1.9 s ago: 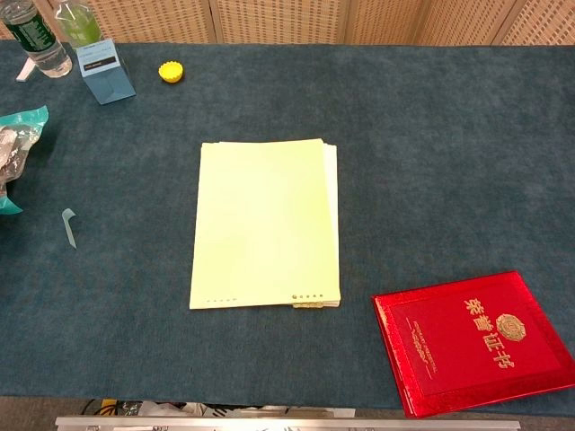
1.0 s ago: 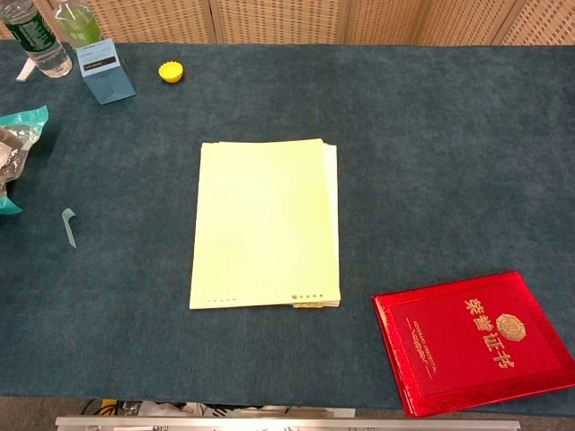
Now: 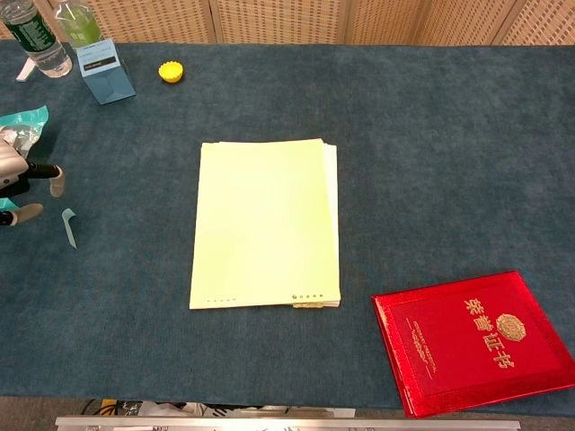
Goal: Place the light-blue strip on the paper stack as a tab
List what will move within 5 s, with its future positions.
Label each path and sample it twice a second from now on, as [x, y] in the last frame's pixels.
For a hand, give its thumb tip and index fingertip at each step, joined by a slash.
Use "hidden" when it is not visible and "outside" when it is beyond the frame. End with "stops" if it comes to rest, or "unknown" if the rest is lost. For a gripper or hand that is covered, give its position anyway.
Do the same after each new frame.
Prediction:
light-blue paper strip: [68, 226] [68, 226] [68, 226] [68, 226] [67, 229] [67, 231] [67, 232] [67, 235] [68, 233] [91, 222] [162, 224]
left robot hand: [42, 207]/[57, 196] [49, 221]/[67, 209] [54, 229]/[73, 216] [58, 233]/[72, 223] [59, 237]/[67, 228] [65, 240]/[69, 233] [66, 240]/[69, 234] [70, 241]/[69, 235] [74, 238]/[71, 233] [96, 228]/[93, 222] [167, 232]/[163, 226]

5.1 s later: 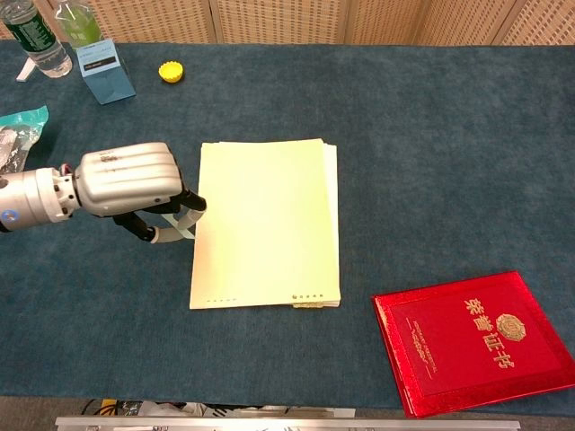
light-blue paper strip: [178, 225] [223, 228] [245, 231] [240, 227] [234, 221] [226, 218] [224, 216] [218, 215] stops
left robot hand: [183, 233]/[180, 227] [229, 235]/[226, 229] [250, 237]/[252, 232] [242, 234]/[254, 226] [230, 225]/[246, 215] [218, 215]/[239, 202] [215, 210]/[238, 195] [205, 191]/[250, 145] [163, 155]/[198, 95] [95, 137]/[116, 65] [67, 132]/[81, 55]
right robot hand: outside outside outside outside outside outside outside outside outside [517, 101]/[465, 103] [413, 136]/[365, 143]

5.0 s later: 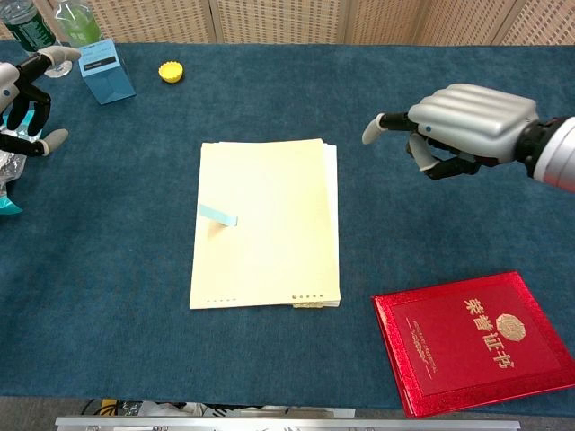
light-blue paper strip: [218, 215] [218, 215] [218, 215] [218, 215] [222, 215] [229, 213] [230, 212] [232, 212] [232, 212] [227, 214] [217, 217]
left robot hand: [67, 132]/[81, 55] [63, 131]/[75, 52] [61, 130]/[71, 51] [55, 128]/[64, 48] [53, 128]/[61, 49] [55, 130]/[63, 51] [57, 131]/[64, 53] [55, 131]/[61, 53] stops
right robot hand: [413, 136]/[365, 143] [341, 159]/[307, 171] [288, 198]/[261, 212] [269, 204]/[243, 217] [259, 209]/[236, 222] [261, 208]/[239, 221] [262, 204]/[239, 217] [262, 206]/[240, 220] [259, 209]/[237, 222] [256, 209]/[234, 223] [251, 209]/[230, 223]

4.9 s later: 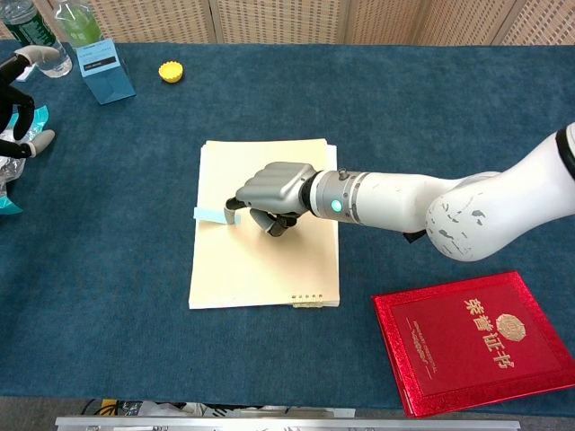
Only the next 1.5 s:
left robot hand: [54, 132]/[59, 56] [52, 132]/[57, 56] [51, 132]/[57, 55] [45, 128]/[49, 48]
right robot hand: [252, 210]/[231, 224] [249, 207]/[228, 219] [256, 203]/[235, 216] [262, 183]/[237, 194]

